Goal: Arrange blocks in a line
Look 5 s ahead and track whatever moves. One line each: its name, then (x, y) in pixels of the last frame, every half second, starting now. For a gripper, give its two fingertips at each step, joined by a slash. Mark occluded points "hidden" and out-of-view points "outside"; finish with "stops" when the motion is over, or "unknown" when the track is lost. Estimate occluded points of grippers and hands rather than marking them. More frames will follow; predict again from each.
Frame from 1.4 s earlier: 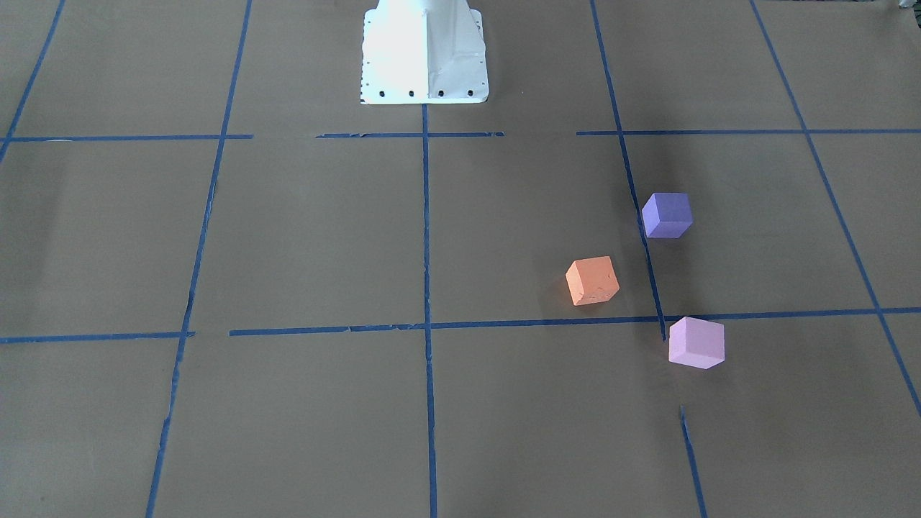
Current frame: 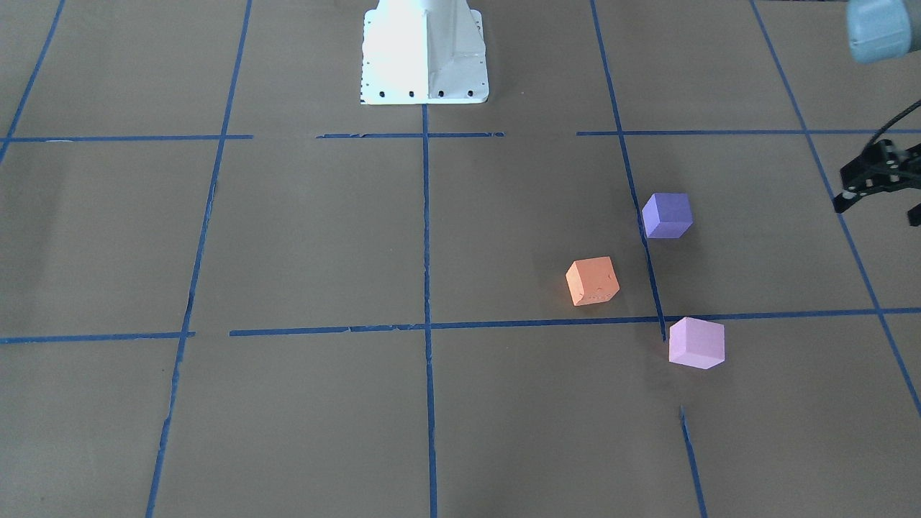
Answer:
orange cube: (591, 281) (591, 281) (591, 281) (591, 281) (591, 281) (591, 281) (591, 281) (591, 281) (595, 280) (598, 279) (638, 264)
robot's left gripper: (913, 218)/(843, 206) (730, 232)/(668, 221) (652, 247)/(599, 242) (627, 258)/(578, 260) (623, 265)/(575, 270) (617, 270)/(570, 275) (616, 274)/(570, 279) (616, 281)/(570, 286) (610, 284)/(567, 288) (607, 285)/(576, 288) (649, 258)/(614, 259)

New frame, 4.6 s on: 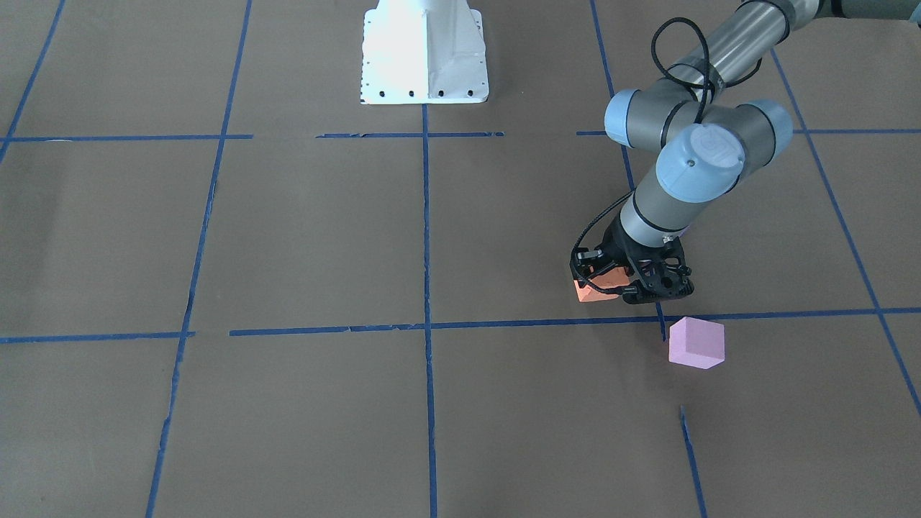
orange cube: (599, 279) (650, 260) (702, 240) (718, 240) (704, 254) (691, 269) (685, 275) stops
robot's left gripper: (612, 282)/(581, 285) (668, 249)/(632, 249) (735, 233)/(699, 230) (733, 256)/(700, 255) (709, 273)/(678, 273) (699, 280)/(670, 278) (698, 282)/(669, 281) (706, 280)/(660, 278) (743, 262)/(691, 260) (870, 233)/(805, 228) outside

